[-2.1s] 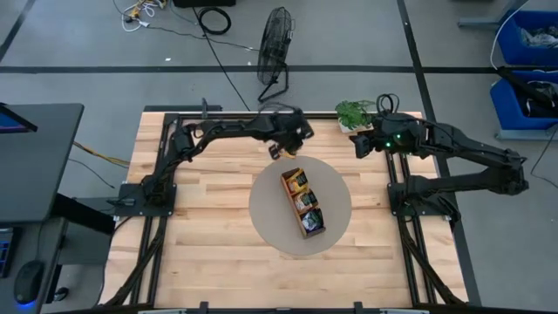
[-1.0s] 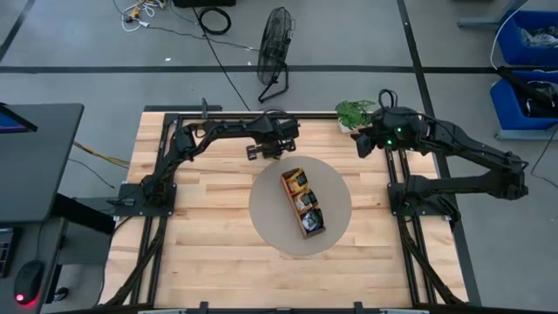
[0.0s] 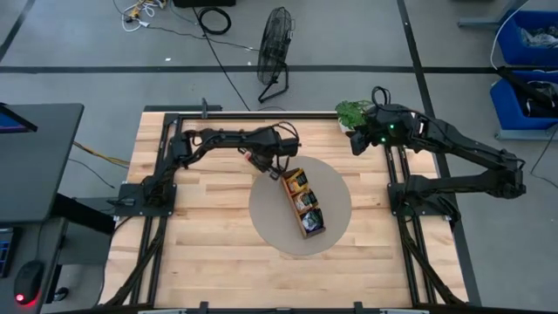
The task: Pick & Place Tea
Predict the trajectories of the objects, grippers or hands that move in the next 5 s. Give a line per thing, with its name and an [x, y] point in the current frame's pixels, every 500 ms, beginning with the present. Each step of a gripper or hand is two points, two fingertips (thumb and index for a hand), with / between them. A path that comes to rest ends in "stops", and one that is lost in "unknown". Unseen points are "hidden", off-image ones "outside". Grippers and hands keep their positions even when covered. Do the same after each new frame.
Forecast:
robot's right gripper: [345, 133]/[353, 128] [342, 136]/[349, 131] [341, 138]/[348, 133] [340, 138]/[347, 132] [340, 138]/[346, 132] [338, 141]/[344, 135] [338, 141]/[345, 135] [336, 144]/[342, 138] stops

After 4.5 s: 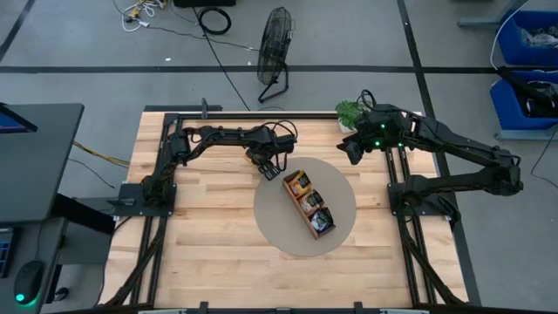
yellow tea packet: [256, 159] [259, 158] [261, 158] [267, 164] [268, 166] [268, 166] [269, 165] hidden hidden [289, 149] [294, 147]
robot's left gripper: [253, 161]/[258, 168] [259, 163]/[259, 164] [264, 156]/[264, 156] [267, 158]/[267, 158] [264, 156]/[266, 158] [268, 164]/[275, 175] [269, 165]/[275, 176] [269, 168]/[273, 175] [272, 169]/[272, 170] [285, 159]/[285, 159] [292, 148]/[292, 148]
robot's right gripper: [336, 147]/[342, 141] [336, 146]/[342, 141] [333, 142]/[339, 137] [330, 141]/[335, 133] [319, 150]/[322, 141] [319, 151]/[322, 142] [321, 153]/[324, 145] [322, 154]/[325, 146] [321, 153]/[325, 144] [316, 149]/[318, 139] [306, 145]/[306, 134]

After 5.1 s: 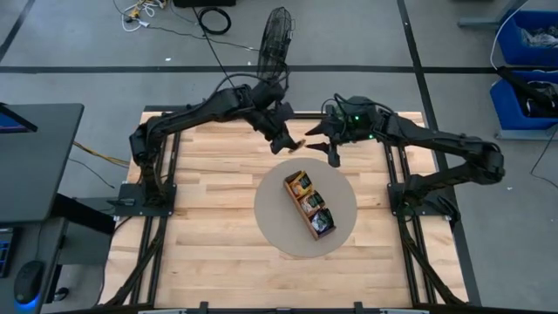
yellow tea packet: [296, 147] [298, 147] [301, 142] [304, 135] [308, 127] [305, 127] [303, 125] [300, 119] [289, 111] stops
robot's left gripper: [296, 149]/[296, 149] [299, 150]/[299, 150] [296, 139]/[297, 142] [291, 126]/[294, 136] [293, 131]/[294, 143] [295, 127]/[296, 139] [297, 129]/[297, 134] [296, 127]/[296, 128] [280, 109]/[280, 110] [282, 105]/[282, 106] [284, 107]/[284, 107]
robot's right gripper: [306, 147]/[305, 135] [303, 146]/[303, 141] [306, 144]/[306, 144] [319, 145]/[319, 145] [312, 132]/[312, 132] [306, 132]/[306, 132] [305, 133]/[305, 133] [305, 130]/[305, 129] [303, 116]/[304, 122] [299, 105]/[298, 114] [293, 105]/[292, 114]

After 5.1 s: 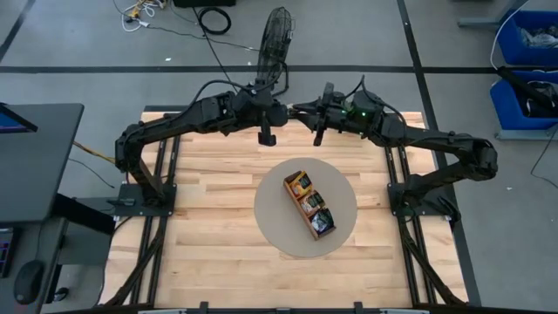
yellow tea packet: [290, 108] [292, 110] [301, 132] [308, 142] [316, 151] [323, 161] [311, 168] [304, 175] [302, 181] stops
robot's left gripper: [284, 107]/[284, 107] [285, 107]/[285, 109] [289, 117]/[290, 120] [300, 101]/[301, 104] [315, 109]/[316, 112] [274, 120]/[275, 123] [245, 120]/[246, 122] [244, 121]/[245, 124] stops
robot's right gripper: [293, 106]/[292, 114] [292, 113]/[292, 113] [307, 134]/[307, 134] [320, 154]/[320, 154] [326, 155]/[326, 155] [329, 164]/[329, 164] [313, 166]/[313, 166] [309, 182]/[309, 182] [308, 184]/[308, 184] [304, 184]/[308, 180] [266, 158]/[267, 150]

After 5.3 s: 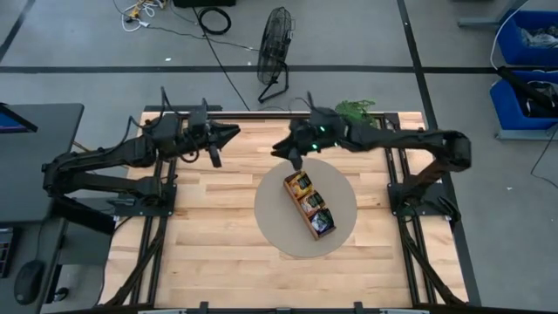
human hand: outside outside outside [0, 294]/[7, 275] [2, 292]/[20, 271] stops
robot's left gripper: [239, 127]/[240, 130] [242, 147]/[243, 149] [241, 146]/[242, 149] [241, 163]/[241, 166] [237, 164]/[238, 167] [233, 157]/[234, 160] [217, 158]/[218, 161] [212, 164]/[213, 167] [218, 173]/[219, 176] stops
robot's right gripper: [270, 154]/[272, 148] [293, 169]/[296, 162] [292, 167]/[292, 166] [292, 171]/[292, 171] [319, 170]/[319, 170] [332, 173]/[332, 173] [339, 174]/[339, 174] [343, 179]/[343, 179] [343, 184]/[343, 184] [343, 181]/[343, 181] [343, 180]/[343, 178]

